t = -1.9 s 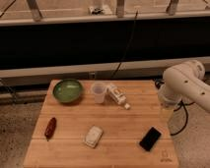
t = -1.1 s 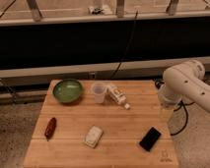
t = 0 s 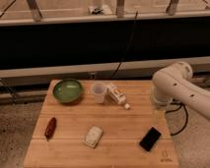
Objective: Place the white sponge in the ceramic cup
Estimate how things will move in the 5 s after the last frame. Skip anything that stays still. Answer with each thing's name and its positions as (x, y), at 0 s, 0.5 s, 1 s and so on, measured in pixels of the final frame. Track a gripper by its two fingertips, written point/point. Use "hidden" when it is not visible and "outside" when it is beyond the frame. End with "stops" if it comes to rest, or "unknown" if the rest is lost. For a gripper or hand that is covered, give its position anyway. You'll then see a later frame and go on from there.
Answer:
robot's right gripper: (155, 122)/(149, 98) (151, 123)/(143, 100) (145, 125)/(134, 102) (138, 127)/(125, 106) (133, 128)/(118, 108) (129, 129)/(112, 110) (125, 129)/(106, 114) (121, 131)/(100, 118) (116, 134)/(94, 123) (112, 137)/(89, 129) (108, 140)/(85, 134)

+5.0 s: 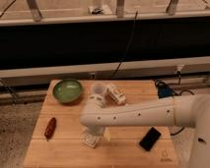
white sponge: (94, 137) (94, 137) (94, 137) (94, 137) (94, 137) (94, 136) (96, 136) (96, 135) (96, 132) (97, 126) (98, 121)
robot's right gripper: (108, 140)/(85, 134) (106, 143)/(84, 137) (106, 144)/(84, 139) (106, 144)/(84, 139) (107, 145)/(84, 140) (106, 145)/(86, 141) (105, 145)/(88, 142) (99, 144)/(95, 143) (98, 141)/(96, 141) (98, 135)/(96, 134) (99, 129)/(97, 129)

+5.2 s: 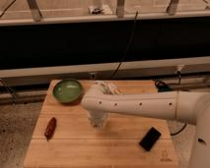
white sponge: (98, 119) (102, 115) (105, 112) (108, 109) (109, 103) (108, 97) (108, 93) (106, 88) (105, 85) (104, 82) (103, 80)
robot's right gripper: (99, 128)/(98, 128) (103, 124)/(101, 124) (107, 120)/(106, 119) (110, 117)/(108, 117) (110, 110)/(108, 110) (109, 104)/(107, 104) (108, 100)/(107, 100) (107, 95)/(106, 95) (107, 92)/(105, 92) (105, 90)/(104, 90) (106, 89)/(101, 88)

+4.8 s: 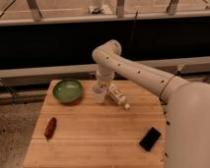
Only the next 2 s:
white sponge: (103, 81) (102, 80) (101, 82) (101, 84) (100, 85)
robot's right gripper: (105, 89)/(103, 89) (106, 89)/(100, 88) (109, 88)/(96, 87) (108, 88)/(95, 87) (109, 87)/(94, 86)

